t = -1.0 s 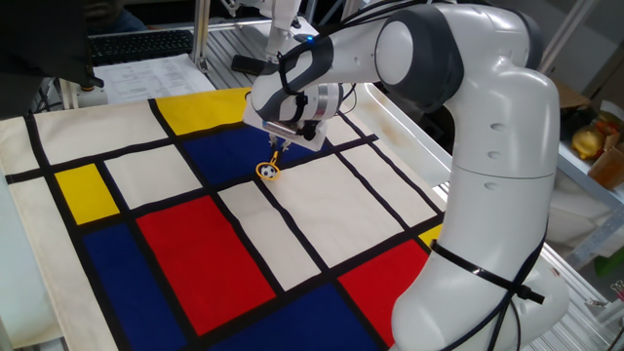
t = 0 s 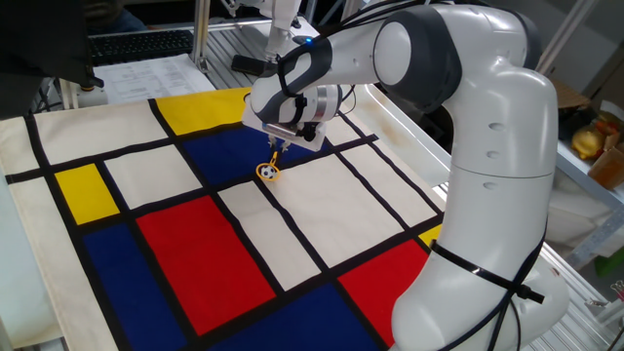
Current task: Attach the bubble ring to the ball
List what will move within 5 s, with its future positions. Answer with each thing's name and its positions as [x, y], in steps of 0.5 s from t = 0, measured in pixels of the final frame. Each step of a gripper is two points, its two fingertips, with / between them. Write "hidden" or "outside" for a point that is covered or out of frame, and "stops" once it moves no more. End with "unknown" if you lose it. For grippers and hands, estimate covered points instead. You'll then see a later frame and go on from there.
gripper: [275, 161]/[273, 161] [275, 161]/[273, 161] [275, 161]/[273, 161] [275, 161]/[273, 161] [287, 165]/[255, 156] [288, 159]/[254, 154] stops

